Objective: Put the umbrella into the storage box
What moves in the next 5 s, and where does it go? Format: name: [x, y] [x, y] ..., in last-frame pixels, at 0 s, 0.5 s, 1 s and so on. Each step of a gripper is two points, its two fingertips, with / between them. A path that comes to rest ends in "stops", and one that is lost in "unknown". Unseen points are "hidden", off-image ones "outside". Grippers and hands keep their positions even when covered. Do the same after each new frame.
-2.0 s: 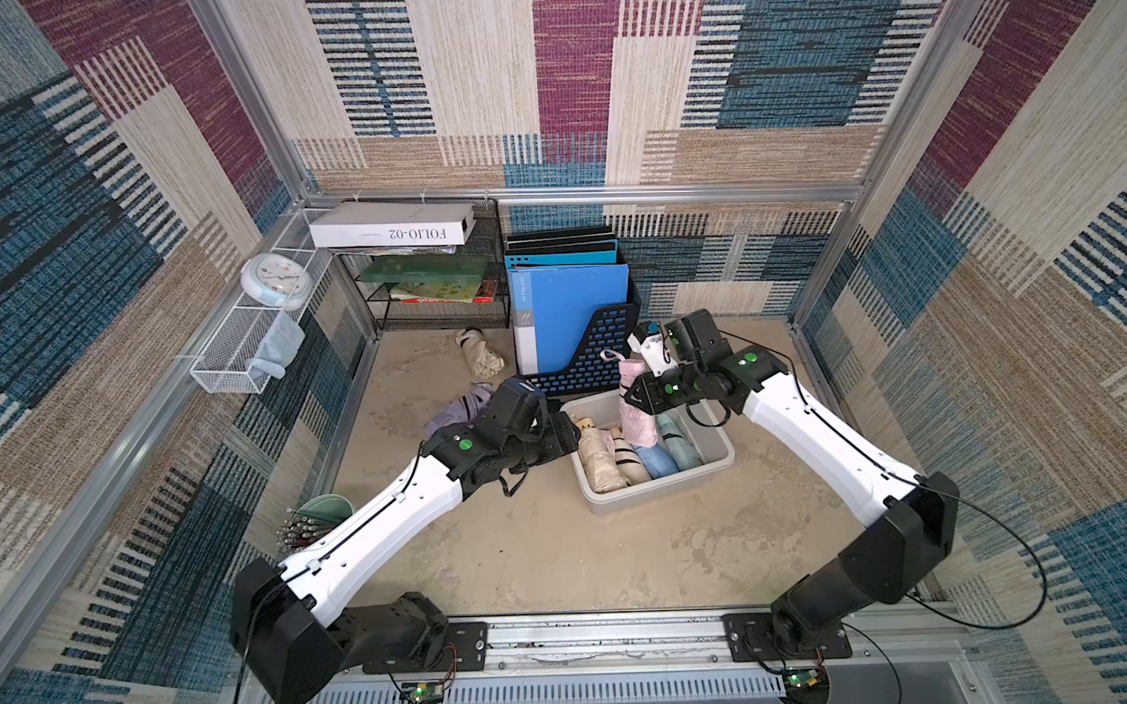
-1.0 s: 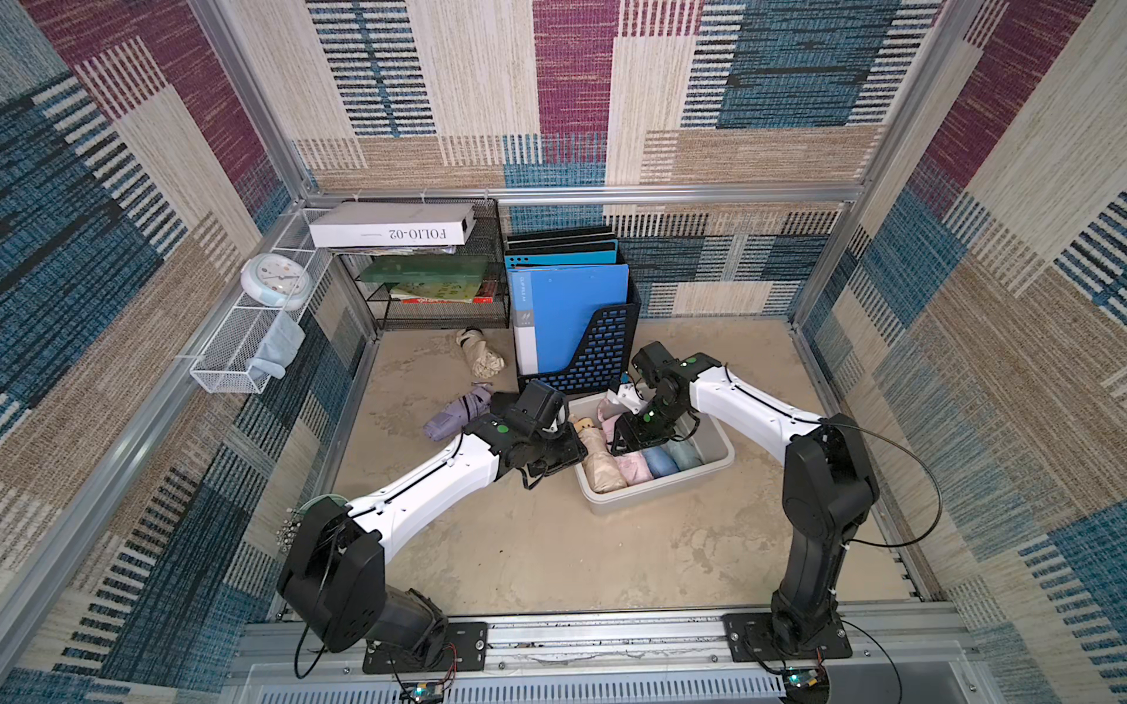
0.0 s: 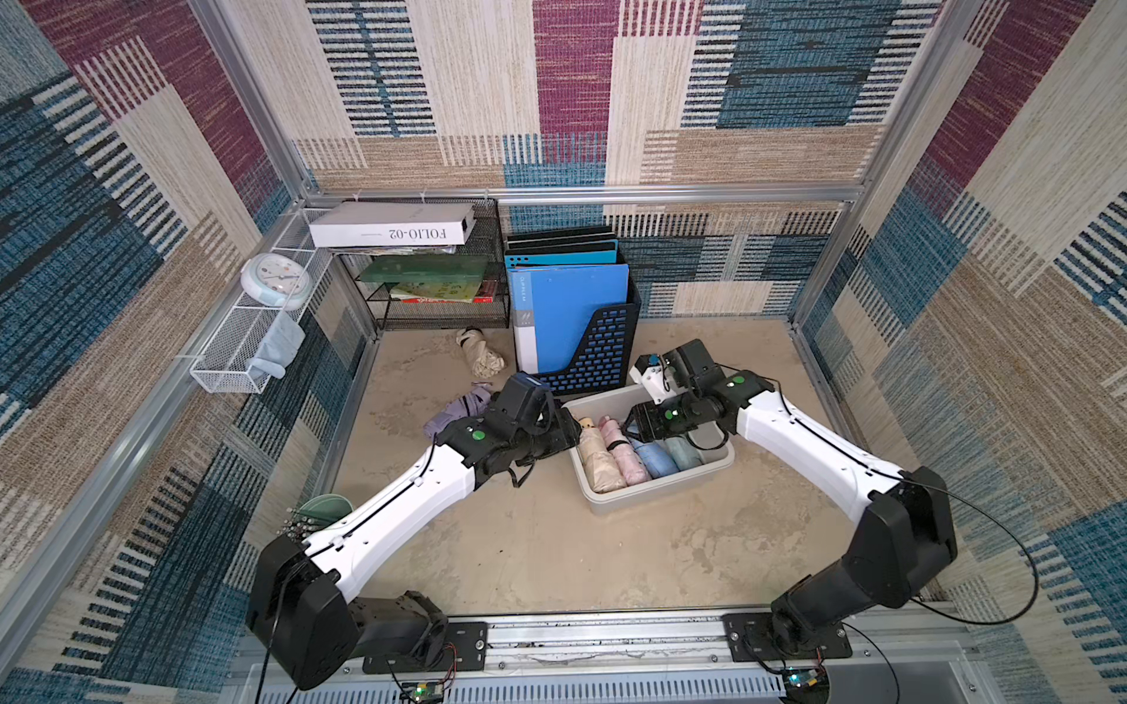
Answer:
light blue folded umbrella: hidden [539, 444] [539, 444] [537, 444] [536, 442] [534, 442] [526, 445] [534, 404] [556, 381] [578, 363] [579, 363]
robot's left gripper: [549, 442]/[579, 428] [495, 435]/[524, 419] [506, 428]/[537, 442] [520, 432]/[546, 453] [523, 437]/[545, 458] [523, 444]/[537, 458] [508, 452]/[520, 465] [501, 429]/[518, 442] [544, 399]/[564, 409] [565, 393]/[586, 402] [565, 394]/[586, 402]
robot's right gripper: [623, 432]/[642, 427] [634, 406]/[656, 397] [644, 406]/[671, 394] [647, 404]/[674, 393] [645, 403]/[672, 391] [646, 404]/[672, 391] [646, 410]/[672, 397] [647, 403]/[672, 390] [620, 380]/[642, 372] [582, 379]/[603, 373] [565, 368]/[581, 365]

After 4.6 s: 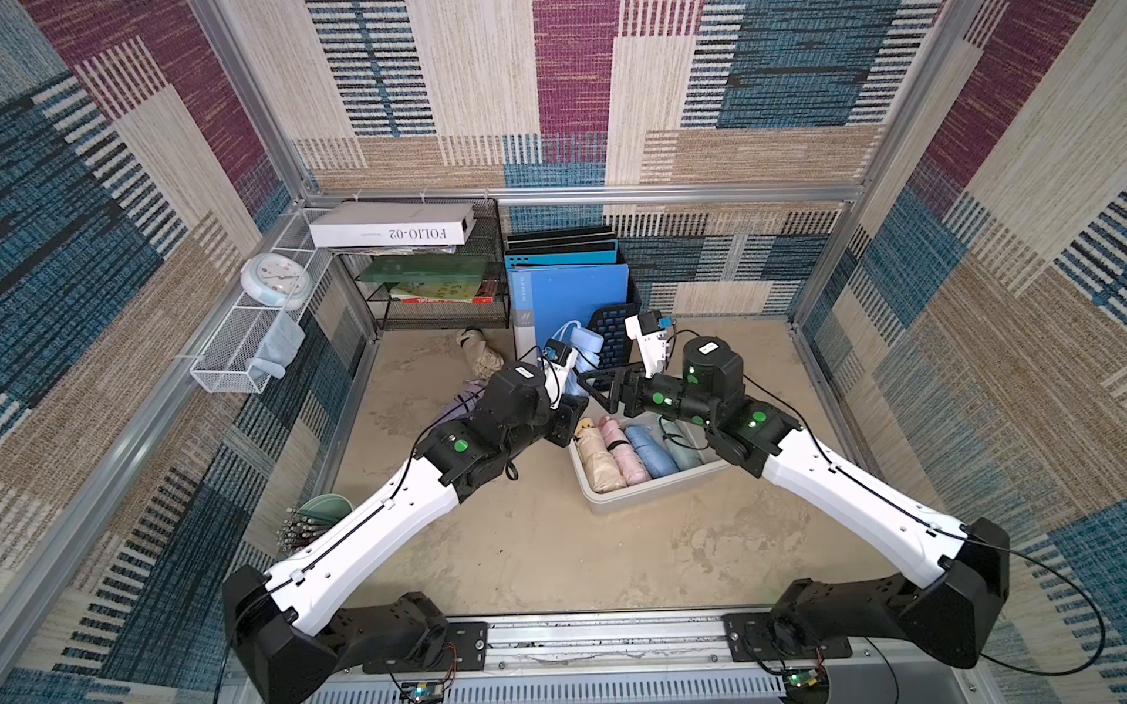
light blue folded umbrella: [579, 363] [579, 363] [578, 362] [616, 380] [661, 408] [651, 439] stops
robot's left gripper: [565, 392]/[586, 401] [565, 394]/[586, 402] [558, 388]/[593, 401] [543, 395]/[586, 405] [533, 446]/[570, 431] [556, 455]/[582, 441] [560, 456]/[583, 443] [533, 444]/[558, 428] [477, 432]/[502, 405] [455, 394]/[488, 380] [439, 403]/[473, 416]
robot's right gripper: [579, 378]/[599, 372] [564, 368]/[579, 365] [562, 363]/[571, 362] [603, 358]/[612, 358] [650, 400]/[660, 398] [638, 432]/[647, 429] [631, 437]/[650, 431] [642, 450]/[653, 447] [644, 413]/[667, 406] [651, 398]/[675, 391] [654, 396]/[680, 389]

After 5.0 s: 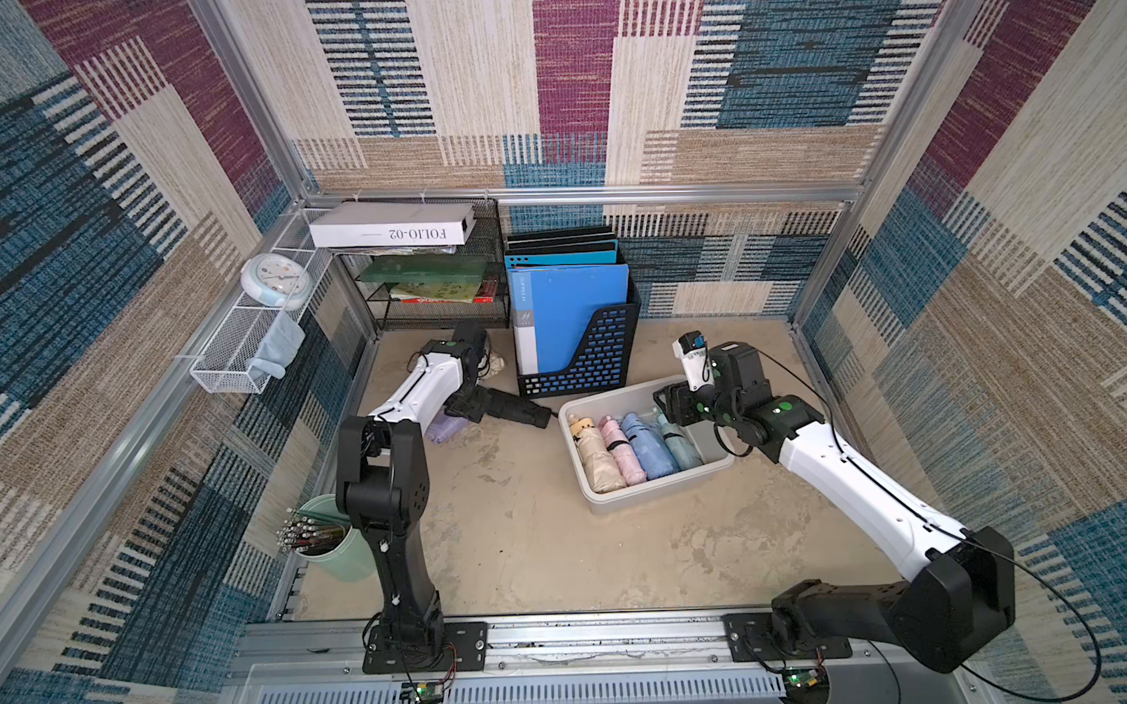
lavender folded umbrella: [456, 412] [456, 412] [454, 412] [449, 417] [462, 408] [503, 399] [558, 406] [579, 405] [586, 405] [586, 401] [618, 396]
robot's left gripper: [439, 403]/[473, 416] [443, 413]/[471, 430] [436, 421]/[458, 434] [439, 431]/[452, 438] [446, 423]/[461, 426] [504, 413]/[516, 412] [566, 424]/[574, 428] [585, 422]/[592, 427] [591, 422]/[597, 427] [582, 408]/[601, 421] [564, 406]/[591, 418]
robot's right gripper: [654, 396]/[680, 389] [656, 393]/[682, 386] [658, 391]/[684, 385] [661, 394]/[687, 388] [662, 395]/[687, 389] [627, 398]/[644, 389] [578, 393]/[583, 380] [572, 400]/[571, 391] [571, 397]/[570, 393] [571, 392]/[571, 389] [599, 382]/[603, 380]

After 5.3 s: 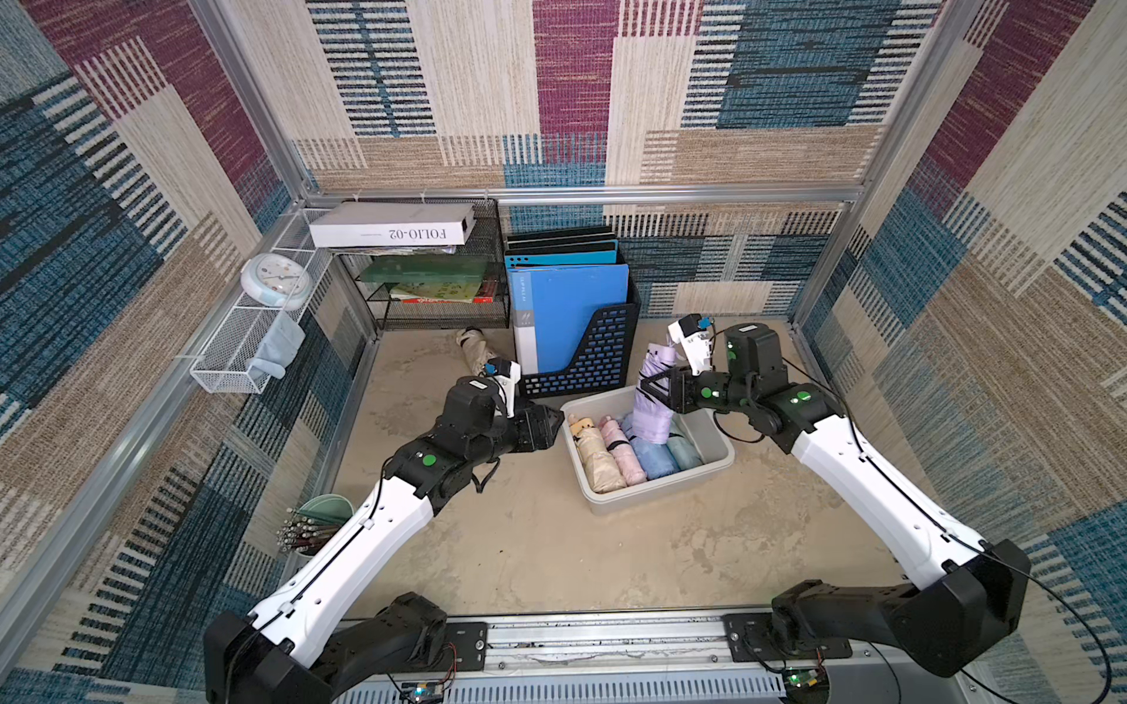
lavender folded umbrella: [655, 392] [676, 412] [673, 422] [669, 432] stops
black folded umbrella: hidden [516, 408] [516, 408] [516, 408] [516, 408] [516, 408] [516, 408] [516, 408] [516, 408] [516, 418] [514, 444]
robot's left gripper: [529, 419]/[563, 416] [493, 439]/[526, 420] [493, 442]/[523, 420] [494, 434]/[522, 410] [500, 429]/[525, 405] [500, 428]/[524, 402] [501, 423]/[519, 394] [495, 421]/[512, 389] [492, 427]/[508, 396] [495, 423]/[507, 397] [491, 455]/[498, 438]
robot's right gripper: [642, 383]/[649, 382] [660, 404]/[670, 401] [661, 413]/[670, 409] [652, 428]/[665, 423] [661, 434]/[668, 432] [656, 418]/[678, 413] [662, 403]/[687, 397] [671, 403]/[697, 400] [670, 402]/[696, 399] [670, 402]/[696, 399] [680, 412]/[707, 410]

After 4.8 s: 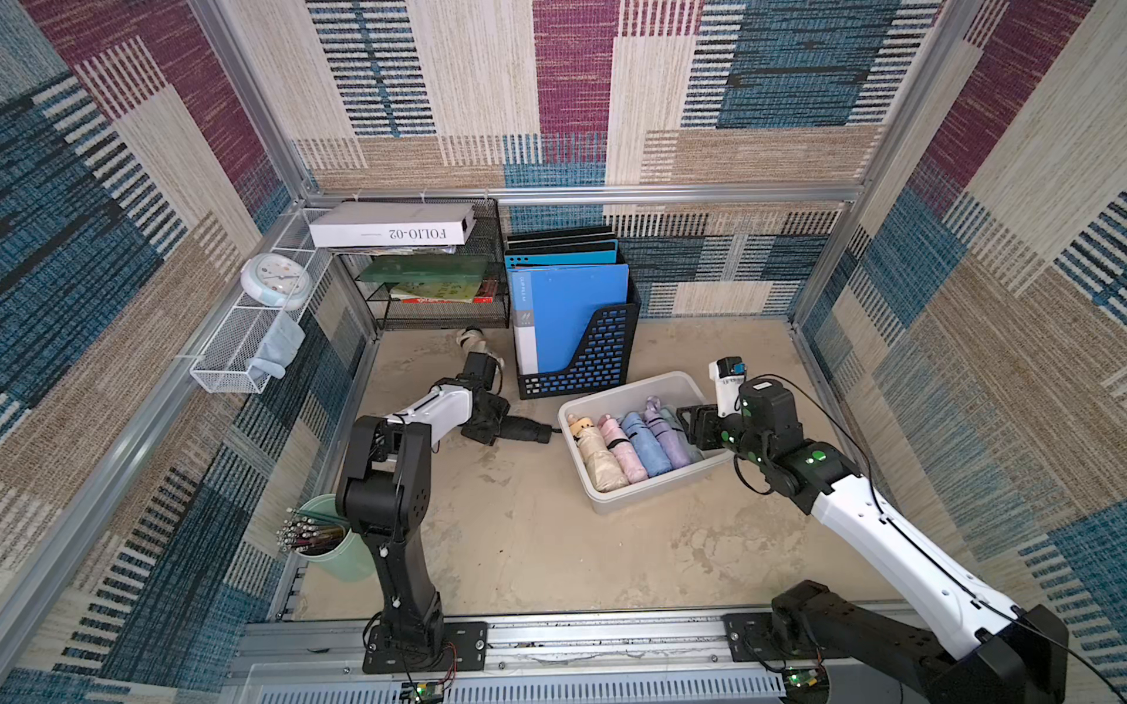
black folded umbrella: [516, 428] [510, 464] [504, 490] [508, 446] [546, 360] [572, 320] [581, 322] [583, 328] [587, 333] [612, 348] [659, 373]
robot's left gripper: [493, 440]/[502, 420] [490, 469]/[493, 459] [479, 496]/[482, 484] [484, 453]/[485, 440] [521, 358]/[521, 347] [542, 318]/[540, 308] [555, 327]/[552, 317] [557, 334]/[554, 325] [557, 348]/[549, 325] [524, 387]/[521, 354] [518, 444]/[537, 413]
robot's right gripper: [678, 411]/[705, 409] [679, 414]/[705, 411] [679, 417]/[704, 414] [659, 410]/[681, 404] [631, 371]/[647, 375] [609, 341]/[620, 351] [598, 318]/[605, 329] [596, 312]/[599, 319] [596, 315]/[599, 321] [624, 321]/[631, 327] [654, 357]/[666, 358]

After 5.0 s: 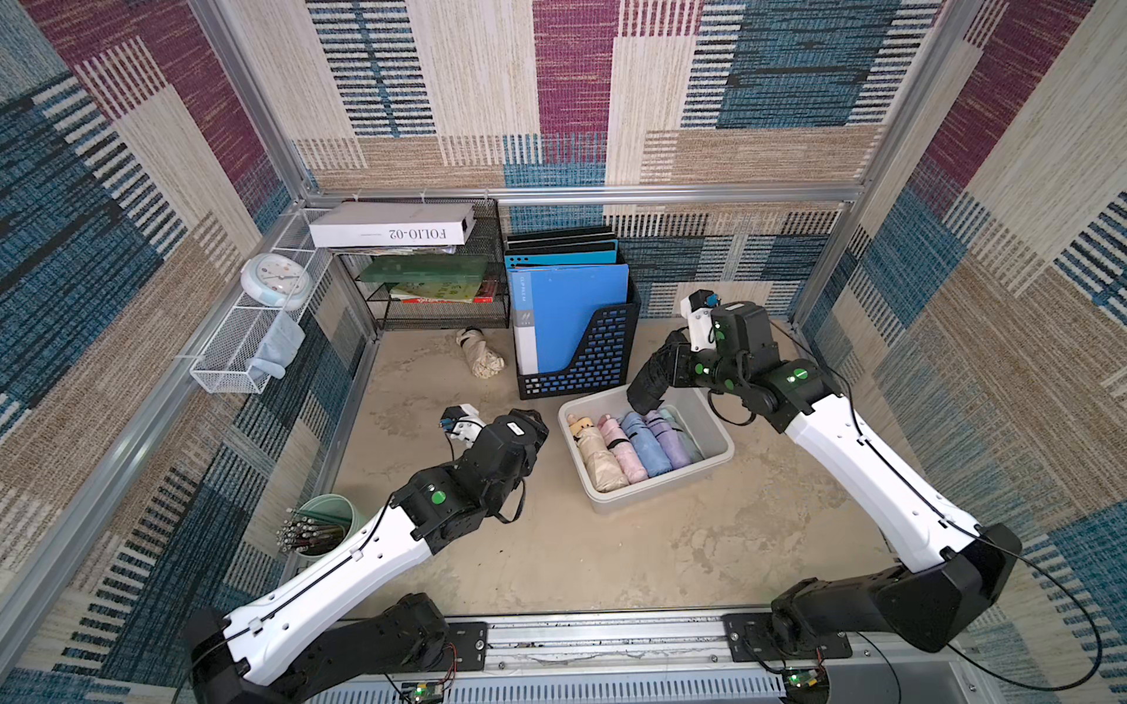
black folded umbrella: [659, 373] [687, 396] [692, 424] [685, 427] stops
beige patterned folded umbrella: [479, 352] [479, 352] [479, 352] [479, 352] [479, 352] [479, 352] [479, 352] [479, 352] [475, 355] [466, 362] [470, 392]
robot's left gripper: [518, 444]/[537, 413] [537, 451]/[564, 425] [530, 455]/[558, 430] [524, 456]/[551, 431] [472, 439]/[493, 411] [459, 391]/[477, 368] [464, 372]/[487, 353] [466, 371]/[488, 352] [473, 373]/[486, 361] [476, 375]/[477, 374] [475, 405]/[478, 402]
robot's right gripper: [654, 357]/[666, 358] [677, 381]/[691, 377] [683, 410]/[696, 404] [673, 406]/[698, 396] [687, 387]/[715, 384] [684, 372]/[712, 372] [688, 366]/[715, 366] [688, 365]/[715, 366] [687, 356]/[714, 356] [691, 358]/[719, 358] [703, 367]/[730, 367]

